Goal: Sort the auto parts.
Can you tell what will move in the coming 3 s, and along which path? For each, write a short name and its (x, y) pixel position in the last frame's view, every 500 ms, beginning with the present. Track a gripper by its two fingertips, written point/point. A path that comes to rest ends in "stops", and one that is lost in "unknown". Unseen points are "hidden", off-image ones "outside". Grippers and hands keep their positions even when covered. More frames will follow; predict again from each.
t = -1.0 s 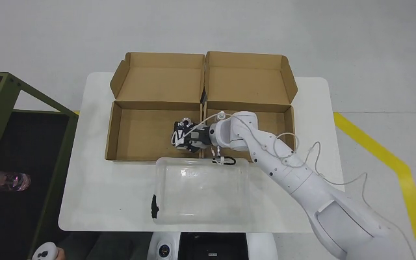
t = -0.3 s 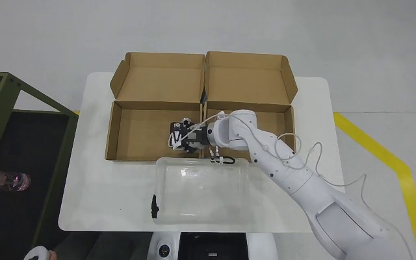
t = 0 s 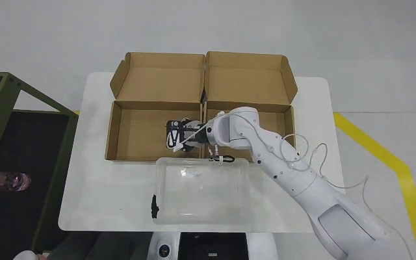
robot's right gripper: (169, 149)/(170, 127) (169, 150)/(171, 119) (194, 160)/(202, 123) (239, 155)/(262, 118) (269, 159)/(303, 127) (289, 168)/(330, 142) (292, 170)/(334, 145)

